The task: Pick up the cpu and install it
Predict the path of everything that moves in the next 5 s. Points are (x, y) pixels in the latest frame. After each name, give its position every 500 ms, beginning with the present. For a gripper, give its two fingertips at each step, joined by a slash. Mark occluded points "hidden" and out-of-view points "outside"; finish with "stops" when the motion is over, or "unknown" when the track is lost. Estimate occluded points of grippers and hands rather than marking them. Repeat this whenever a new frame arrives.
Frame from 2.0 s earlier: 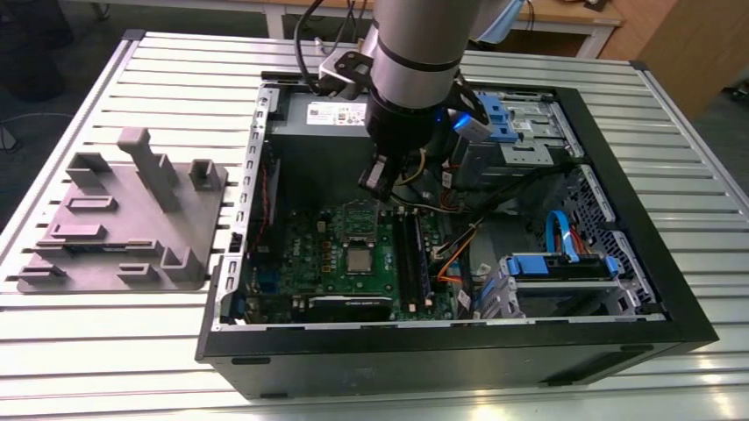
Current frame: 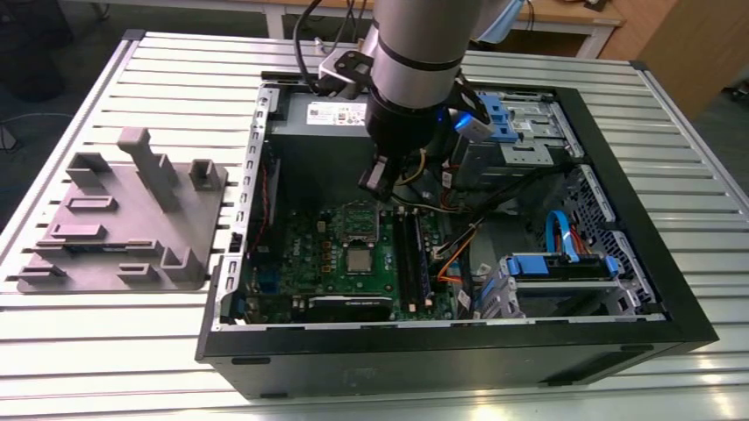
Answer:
metal CPU socket load plate: (359, 222) (359, 223) (359, 223) (359, 226) (359, 231) (359, 240) (359, 255) stops
gripper: (386, 201)/(386, 201) (385, 203)/(385, 203) (386, 207)/(386, 207) (386, 211)/(386, 211) (387, 217)/(387, 217) (387, 222)/(387, 222) (387, 223)/(387, 223) (387, 223)/(387, 223) (386, 224)/(386, 224) (383, 227)/(383, 227) (379, 231)/(379, 231)

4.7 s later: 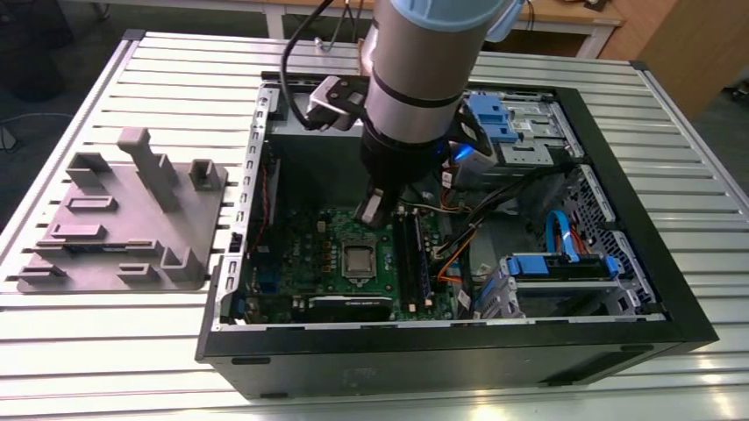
gripper: (382, 228)/(382, 229) (376, 232)/(376, 232) (371, 235)/(370, 235) (369, 240)/(369, 241) (369, 243)/(369, 243) (369, 243)/(369, 243) (369, 243)/(369, 243) (370, 241)/(369, 241) (370, 235)/(370, 235) stops

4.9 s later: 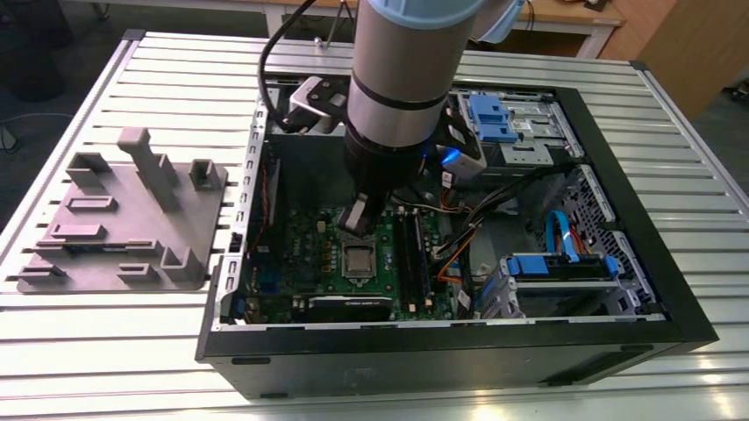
gripper: (370, 234)/(370, 234) (370, 232)/(370, 232) (370, 230)/(370, 230) (371, 227)/(371, 227) (371, 222)/(371, 222) (373, 217)/(373, 217) (375, 211)/(374, 211) (376, 206)/(376, 206) (378, 203)/(378, 203) (380, 200)/(380, 200) (382, 197)/(382, 197)

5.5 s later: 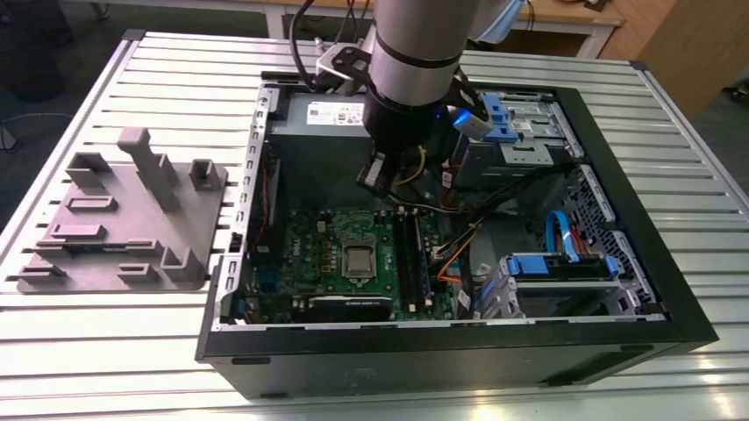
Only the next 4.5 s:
gripper: (384, 197)/(384, 197) (384, 198)/(384, 198) (383, 199)/(383, 199) (383, 199)/(383, 199) (383, 201)/(383, 202) (384, 208)/(384, 208) (384, 211)/(384, 211) (384, 216)/(384, 217) stops

